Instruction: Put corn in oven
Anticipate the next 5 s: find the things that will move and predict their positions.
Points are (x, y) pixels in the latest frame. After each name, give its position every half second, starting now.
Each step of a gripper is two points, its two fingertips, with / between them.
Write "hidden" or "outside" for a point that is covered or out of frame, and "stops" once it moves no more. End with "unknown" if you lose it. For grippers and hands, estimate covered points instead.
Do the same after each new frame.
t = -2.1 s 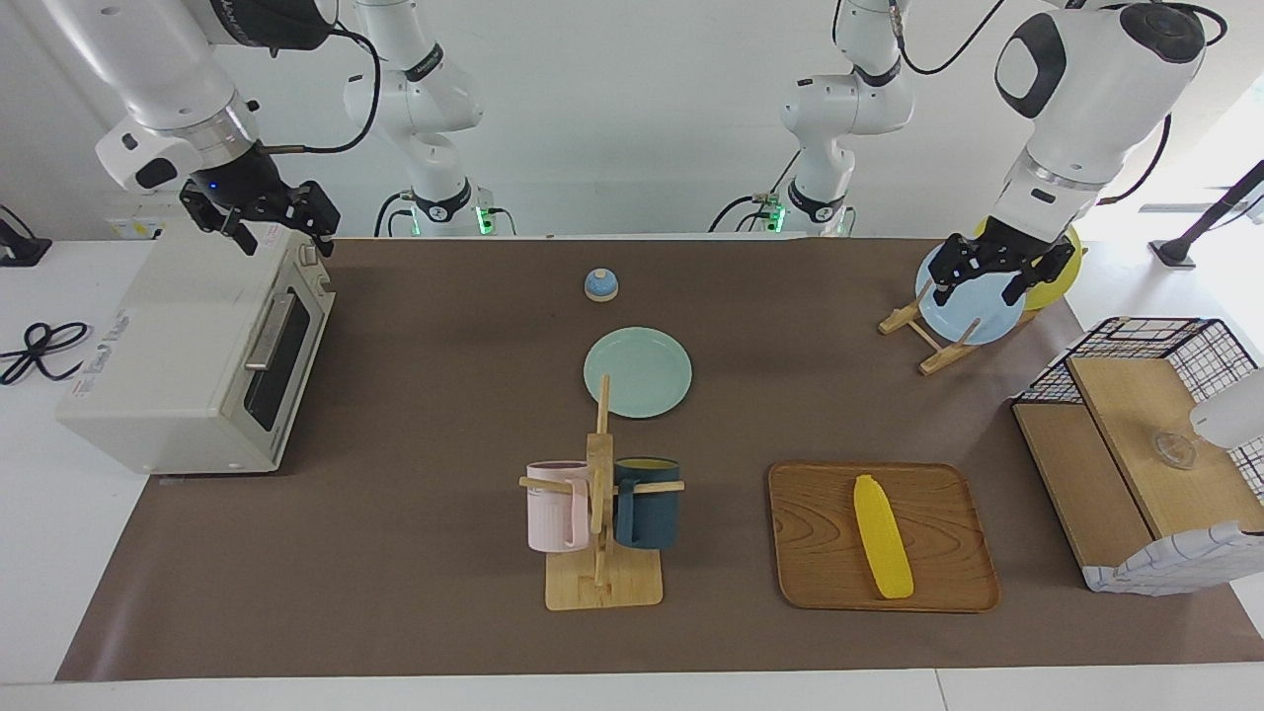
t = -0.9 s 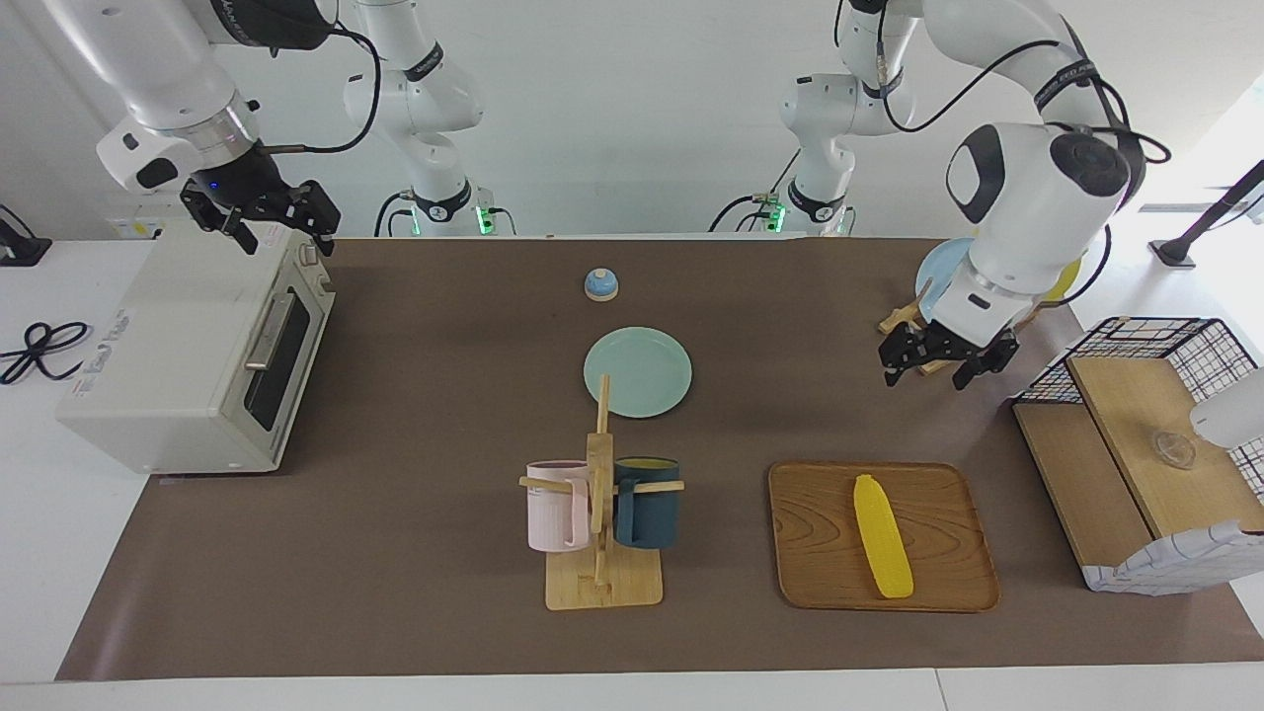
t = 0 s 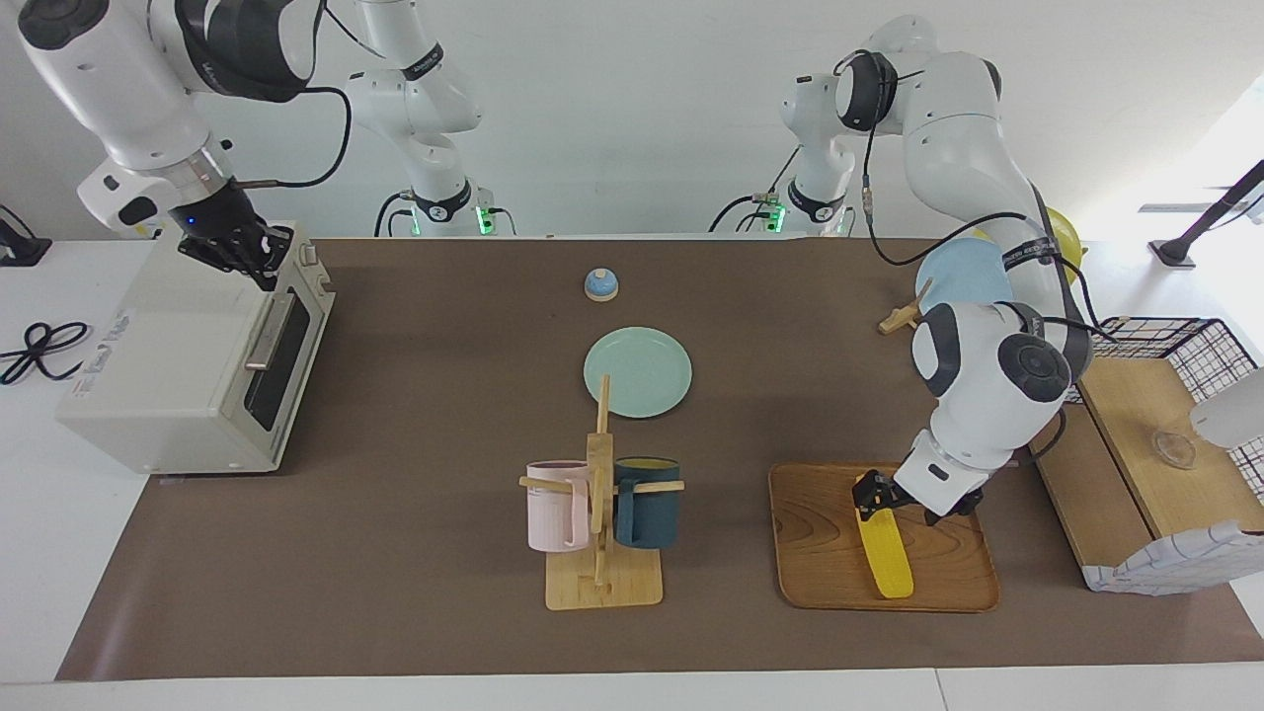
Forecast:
yellow corn cob: (883, 535) (883, 535) (883, 536) (881, 506) (826, 412) (692, 357) (650, 362) (632, 365) stops
toaster oven glass door: (278, 359) (278, 359) (278, 359) (280, 359) (285, 358) (300, 362) (323, 373) (344, 389) stops
robot's left gripper: (870, 517)/(930, 520) (866, 533)/(926, 538) (871, 540)/(910, 544) (870, 534)/(905, 537) (809, 399)/(845, 400) (660, 356)/(693, 359) (631, 365)/(661, 369) (616, 366)/(645, 371) (619, 368)/(669, 374) (726, 383)/(780, 379) (883, 375)/(942, 370)
robot's right gripper: (268, 285)/(268, 285) (269, 317)/(269, 317) (263, 326)/(264, 326) (267, 329)/(267, 329) (287, 332)/(288, 332) (308, 338)/(308, 338) (368, 367)/(369, 367) (401, 400)/(401, 399) (401, 402)/(402, 402) (422, 400)/(423, 400) (434, 357)/(458, 360)

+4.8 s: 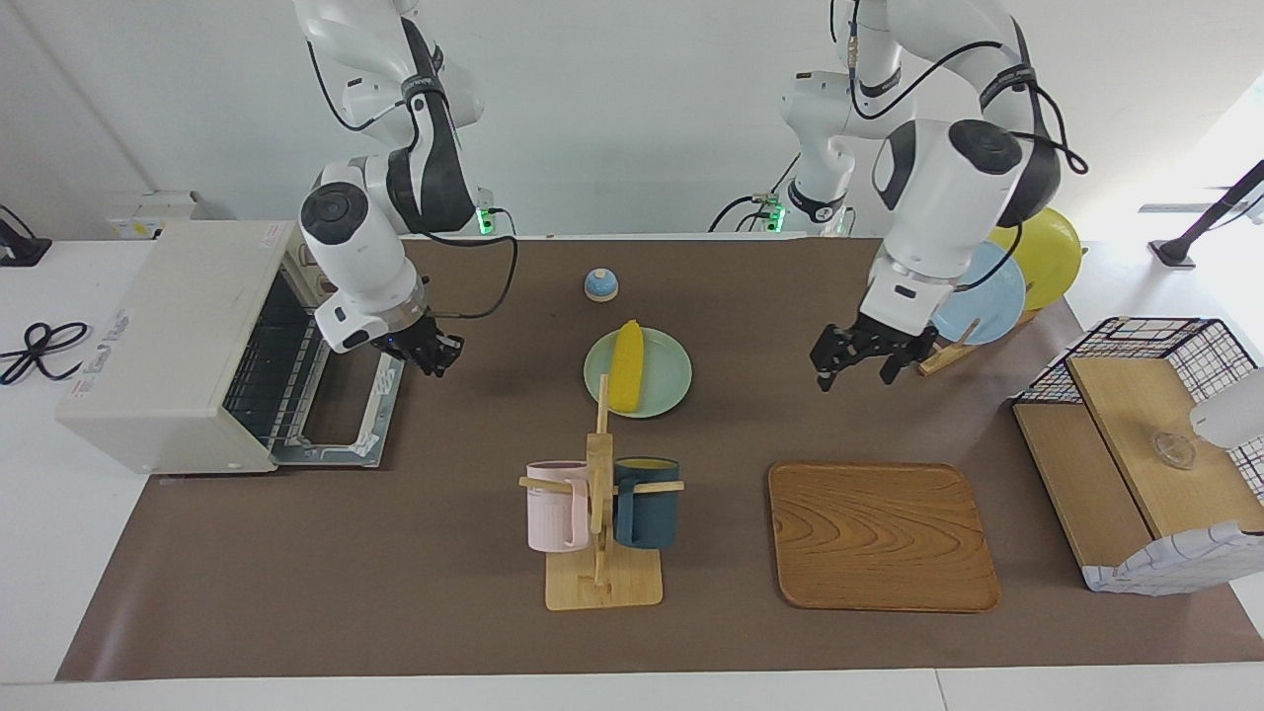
yellow corn cob: (626, 367) (626, 367) (626, 367) (626, 367) (626, 367) (611, 370) (559, 381) (486, 381) (369, 354) (290, 357) (267, 369)
light green plate: (638, 371) (638, 371) (638, 371) (638, 371) (637, 371) (620, 374) (566, 384) (492, 383) (375, 356) (298, 355) (273, 369)
robot's left gripper: (828, 387)/(885, 380) (914, 341)/(974, 336) (927, 300)/(987, 295) (946, 291)/(1004, 284) (941, 304)/(999, 296) (941, 316)/(999, 309) (950, 316)/(1009, 311) stops
robot's right gripper: (431, 372)/(439, 373) (446, 331)/(501, 333) (579, 308)/(638, 308) (669, 354)/(722, 356) (669, 371)/(707, 370) (670, 368)/(684, 368) (641, 370)/(643, 370) (544, 387)/(546, 387) (434, 353)/(436, 354) (353, 349)/(354, 349) (326, 365)/(328, 365)

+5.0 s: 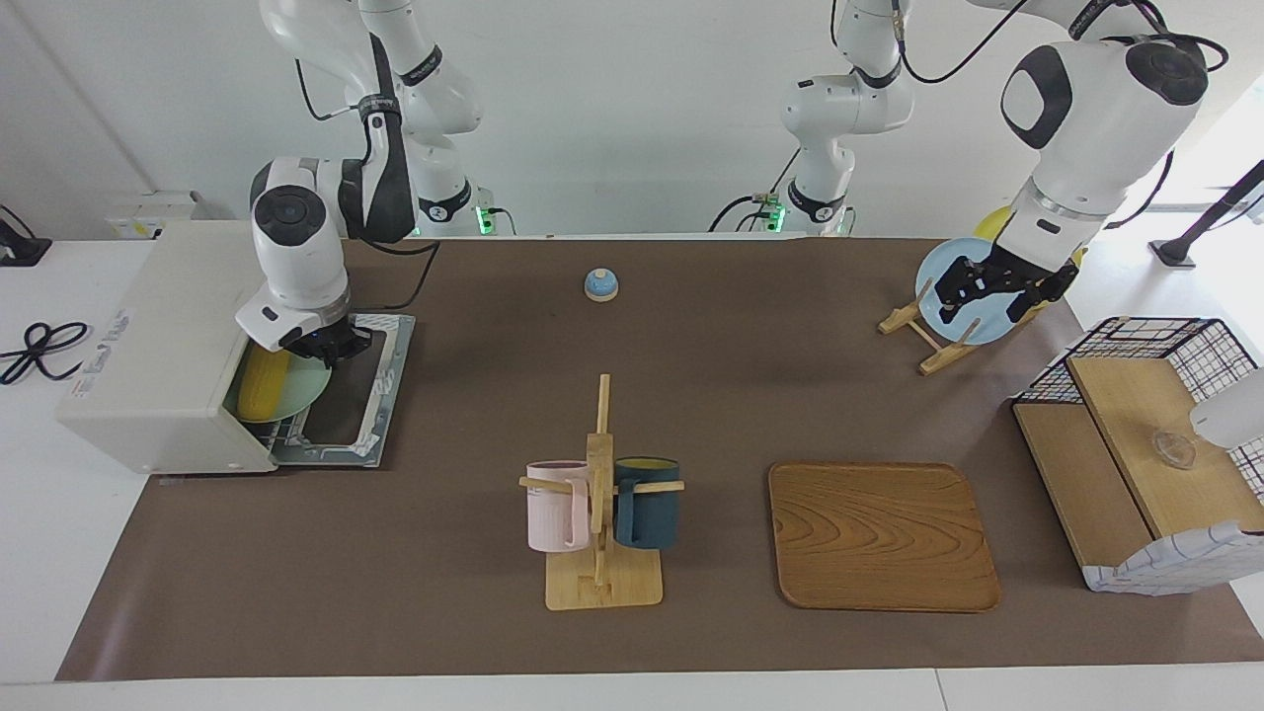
toaster oven glass door: (344, 389) (344, 389) (344, 389) (344, 389) (344, 389) (344, 389) (344, 389) (341, 387) (324, 372) (288, 361) (278, 359)
robot's right gripper: (328, 365)/(330, 365) (308, 361)/(342, 362) (361, 365)/(378, 365) (420, 365)/(420, 365) (420, 363)/(420, 363) (416, 361)/(417, 361) (411, 355)/(412, 355) (409, 353)/(409, 353) (379, 332)/(381, 332) (289, 303)/(293, 304) (273, 300)/(280, 300)

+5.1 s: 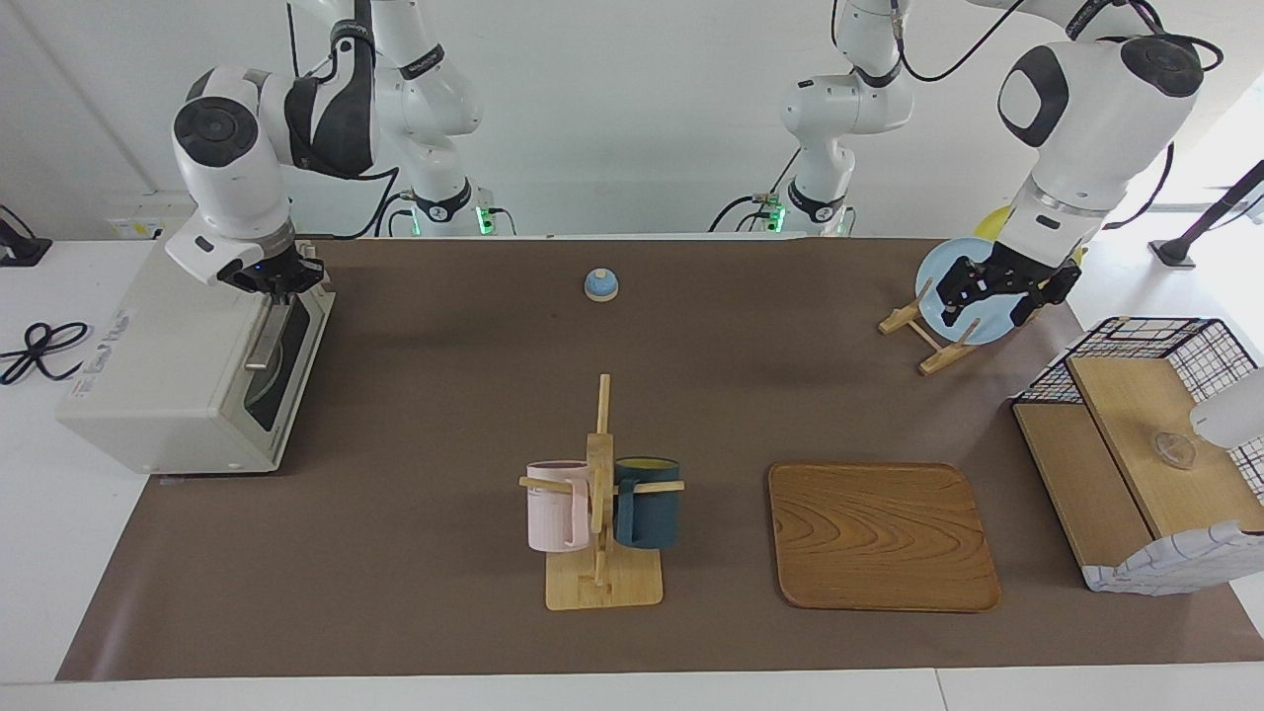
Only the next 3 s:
robot's right gripper: (276, 299)/(283, 299) (307, 262)/(337, 260) (288, 245)/(356, 240) (286, 258)/(356, 255) (277, 270)/(348, 268) (279, 263)/(350, 260) (258, 262)/(329, 262)

